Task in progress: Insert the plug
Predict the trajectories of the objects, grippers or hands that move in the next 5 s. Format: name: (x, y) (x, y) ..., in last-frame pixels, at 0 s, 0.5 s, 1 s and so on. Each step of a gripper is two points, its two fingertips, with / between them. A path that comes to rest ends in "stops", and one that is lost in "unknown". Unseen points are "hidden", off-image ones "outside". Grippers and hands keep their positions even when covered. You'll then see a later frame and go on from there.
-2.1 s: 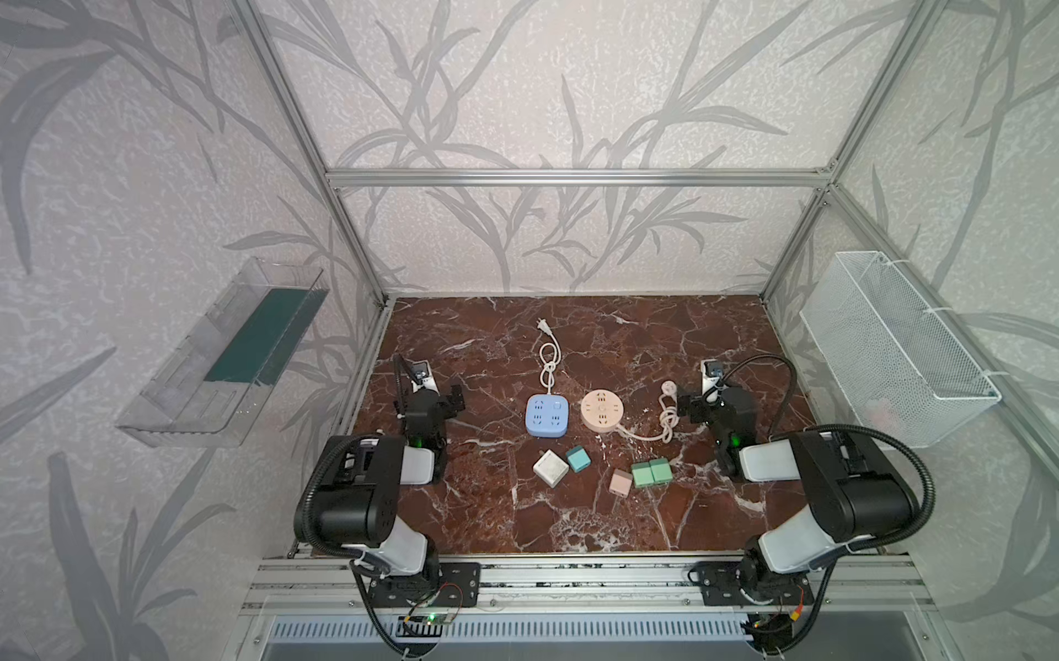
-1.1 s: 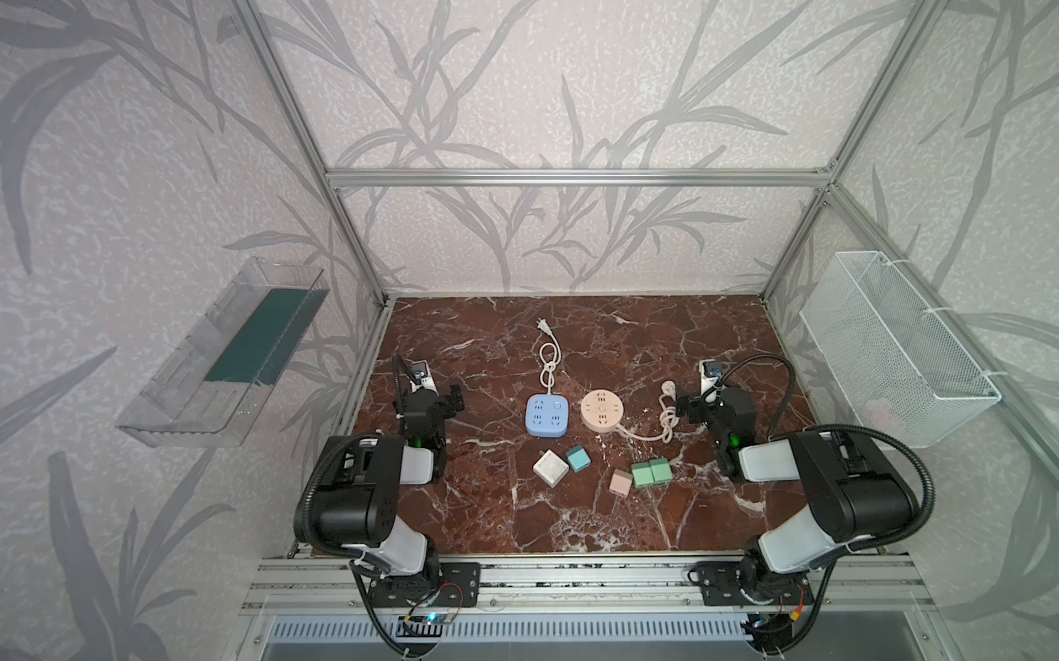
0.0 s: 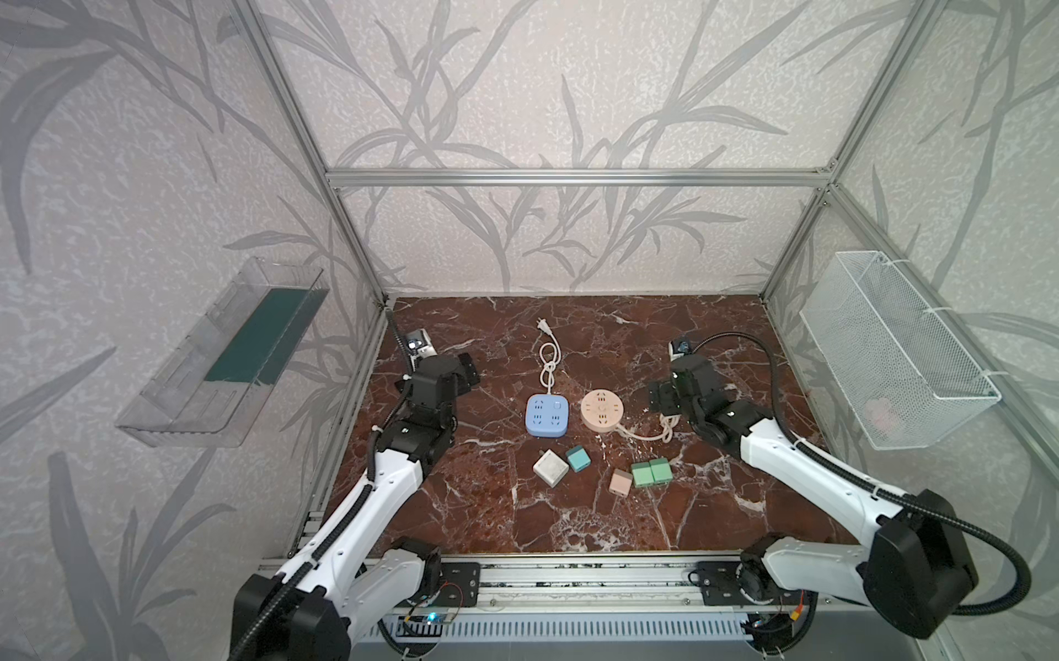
green plug adapter: (660, 471) (660, 471) (660, 471) (660, 471) (660, 471) (660, 471) hidden hidden (650, 453) (629, 451) (622, 446)
left gripper: (419, 355)/(468, 354) (493, 402)/(529, 415) (520, 425)/(554, 438) (525, 437)/(557, 450) (530, 440)/(559, 456) (538, 440)/(563, 458) (548, 438)/(566, 459) (557, 435)/(569, 459) (579, 426)/(577, 459) (597, 425)/(594, 453) (606, 428)/(601, 451)
right gripper: (650, 385)/(693, 382) (650, 433)/(688, 430) (645, 461)/(680, 454) (647, 464)/(680, 457) (651, 465)/(680, 459) (653, 469)/(678, 465) (652, 474)/(674, 470) (651, 470)/(669, 470) (644, 450)/(656, 463) (624, 458)/(637, 448) (617, 454)/(629, 440)

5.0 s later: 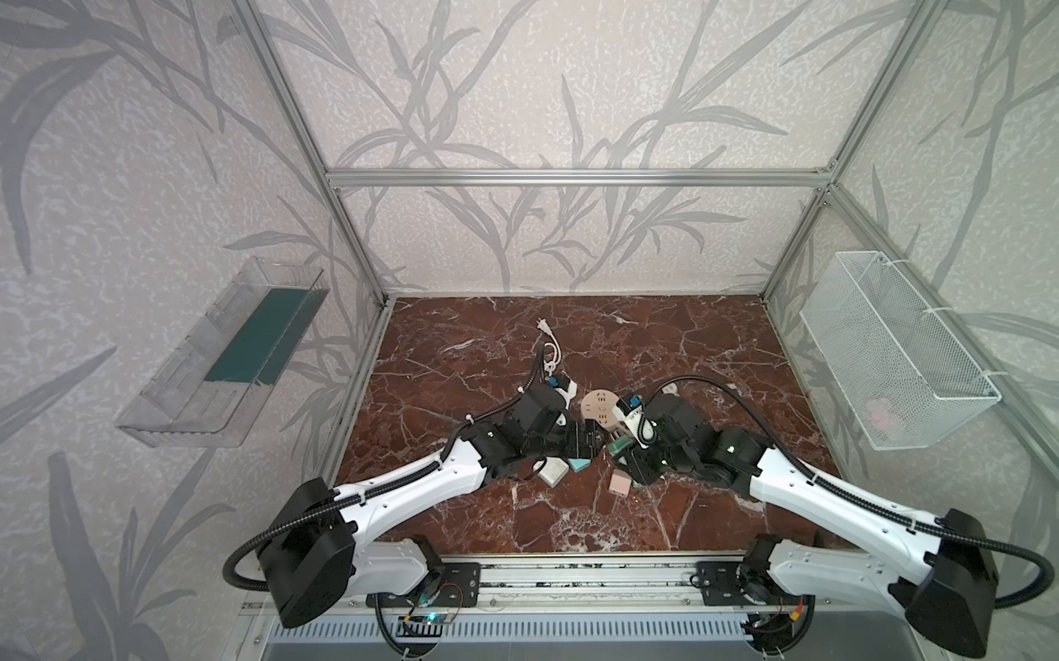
green plug adapter: (622, 446) (618, 443) (616, 443) hidden hidden (607, 403) stops
left gripper: (606, 428)/(601, 451) (612, 431)/(607, 452) (619, 435)/(614, 451) (616, 429)/(611, 443) (610, 411)/(605, 426) (604, 393)/(599, 410) stops
right gripper: (617, 454)/(629, 440) (613, 452)/(625, 436) (610, 452)/(624, 435) (609, 449)/(628, 430) (611, 436)/(635, 422) (612, 423)/(642, 415) (616, 413)/(639, 402) (607, 416)/(634, 402) (606, 415)/(630, 400) (605, 414)/(625, 401) (602, 410)/(617, 398)

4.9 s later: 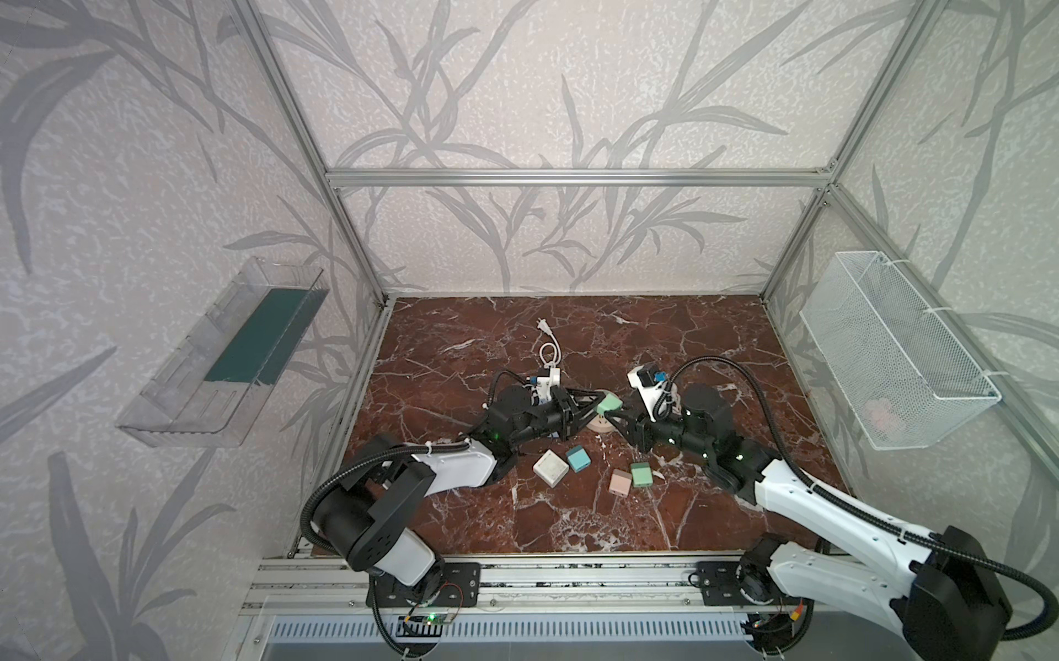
green plug adapter: (609, 403) (596, 390) (588, 372) (592, 366) (605, 377) (610, 386) (607, 392) stops
left gripper: (606, 393)/(601, 408) (583, 374)/(571, 406) (543, 364)/(543, 397) (518, 382)/(531, 410) (515, 388)/(527, 417) (514, 391)/(526, 421) stops
right gripper: (604, 413)/(620, 402) (594, 398)/(605, 385) (588, 377)/(597, 364) (585, 366)/(603, 362) (596, 373)/(618, 371) (600, 380)/(623, 379) (597, 385)/(620, 385) stops

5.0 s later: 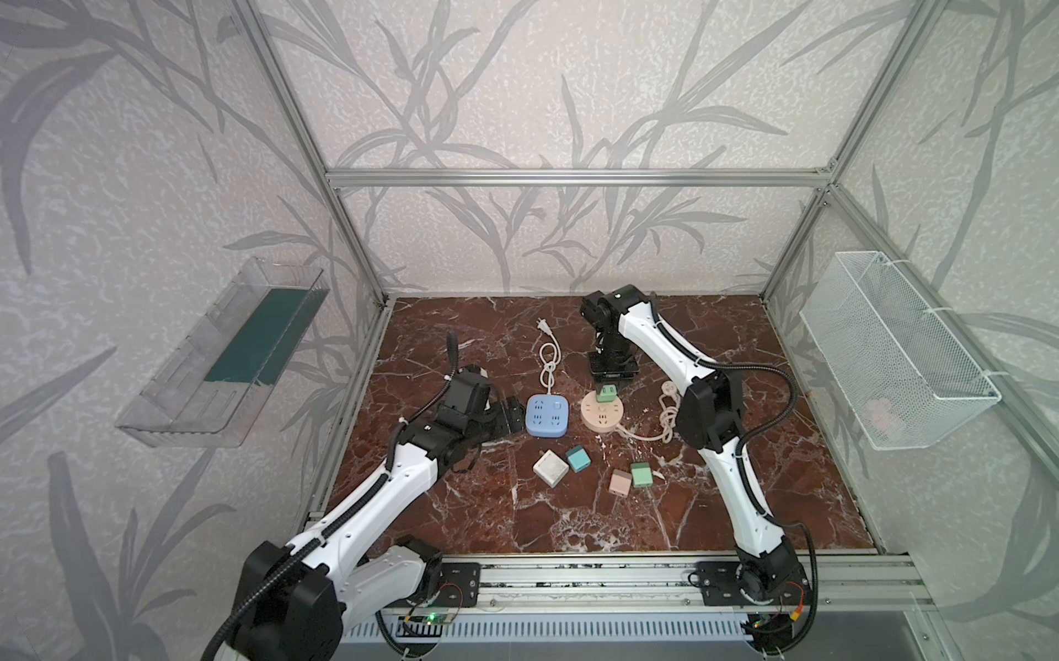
green plug adapter: (606, 393) (604, 393) (603, 391) (602, 389) (604, 395) (612, 408) (616, 415) hidden hidden (616, 402) hidden
round pink power strip: (601, 410) (601, 410) (601, 410) (601, 411) (606, 418) (613, 432) (614, 435) (614, 435) (614, 435) (615, 424) (618, 414)
right gripper: (596, 387)/(619, 387) (594, 387)/(617, 387) (593, 384)/(615, 384) (592, 382)/(614, 382) (594, 388)/(616, 388) (601, 402)/(623, 402) (604, 412)/(627, 412) (603, 416)/(626, 417) (602, 419)/(626, 422) (603, 407)/(627, 409) (606, 397)/(630, 399)

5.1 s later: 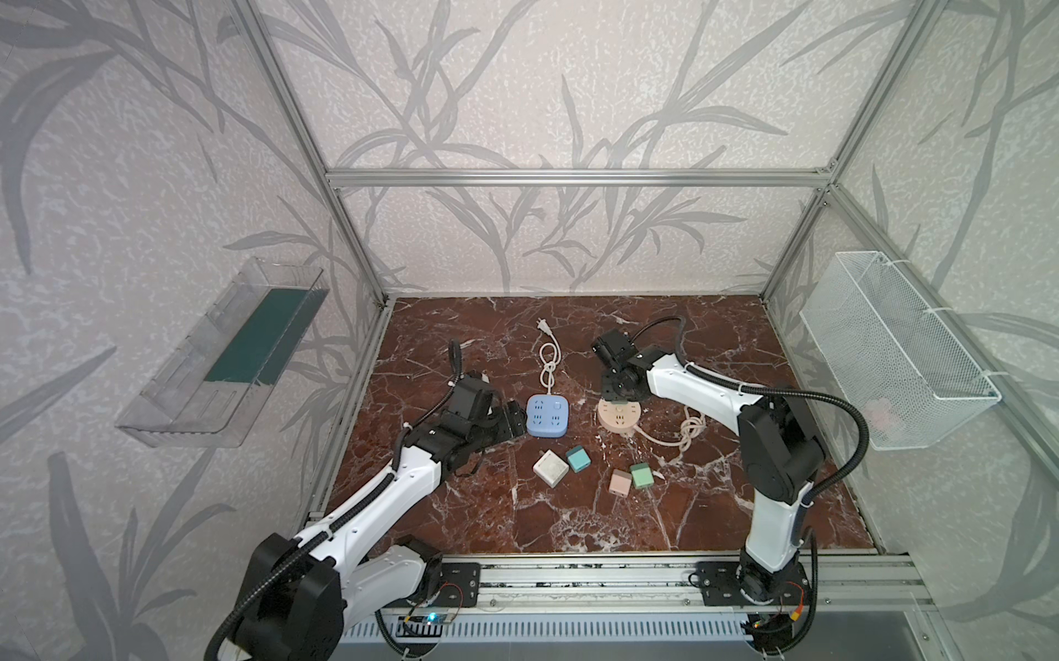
green plug adapter: (642, 474) (642, 474) (642, 474) (642, 474) (642, 474) (642, 474) hidden hidden (619, 455) (608, 443) hidden
left gripper: (516, 400)/(528, 430) (516, 400)/(528, 430) (523, 403)/(534, 432) (551, 414)/(561, 442) (558, 413)/(566, 439) (559, 411)/(568, 438) (560, 411)/(568, 438) (563, 412)/(571, 438) (577, 415)/(581, 439) (591, 416)/(593, 438) (599, 419)/(599, 439)
right gripper: (607, 397)/(630, 398) (615, 393)/(636, 398) (627, 400)/(648, 406) (646, 453)/(670, 447) (639, 476)/(661, 466) (633, 477)/(654, 473) (632, 475)/(651, 475) (627, 471)/(645, 468) (613, 461)/(628, 451) (604, 451)/(616, 437) (600, 447)/(611, 432)

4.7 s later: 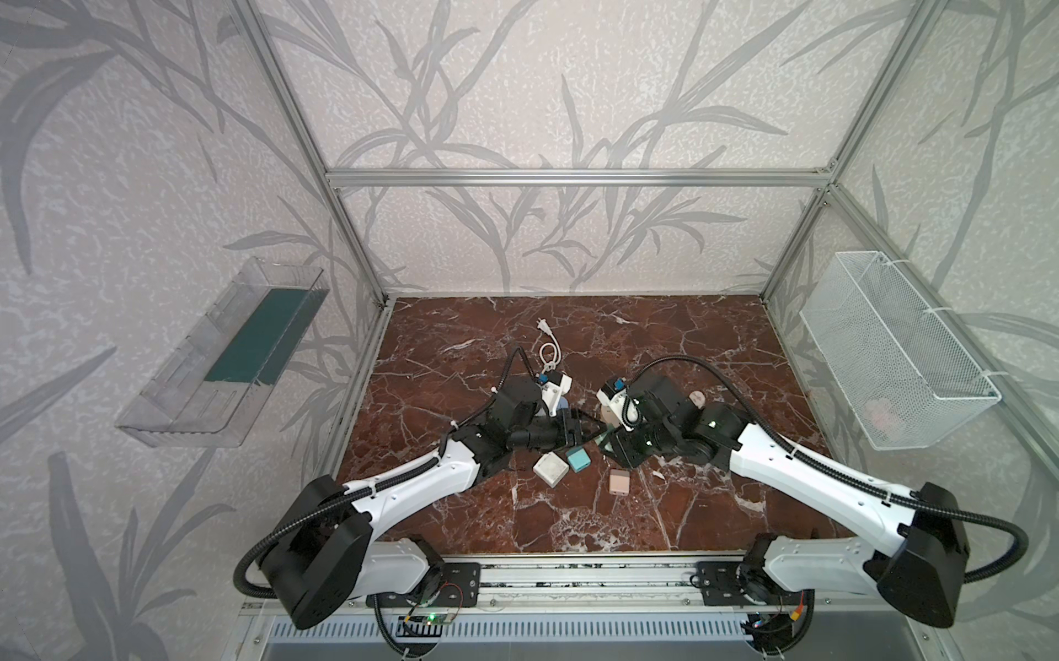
green plug adapter: (604, 440) hidden hidden hidden hidden (571, 376) (573, 375) (575, 373) (572, 369) (572, 364) (580, 371)
left gripper: (596, 416)/(597, 438) (601, 421)/(600, 440) (606, 425)/(602, 441) (596, 412)/(594, 427) (578, 388)/(579, 403) (565, 368)/(568, 383) (567, 367)/(570, 381) (569, 366)/(572, 379) (566, 363)/(569, 376) stops
right gripper: (601, 448)/(612, 433) (599, 446)/(610, 431) (597, 445)/(609, 429) (596, 433)/(611, 416) (597, 407)/(613, 396) (596, 385)/(613, 379) (591, 380)/(608, 373) (585, 378)/(600, 369) (577, 374)/(591, 366) (572, 371)/(584, 363) (579, 378)/(590, 369)

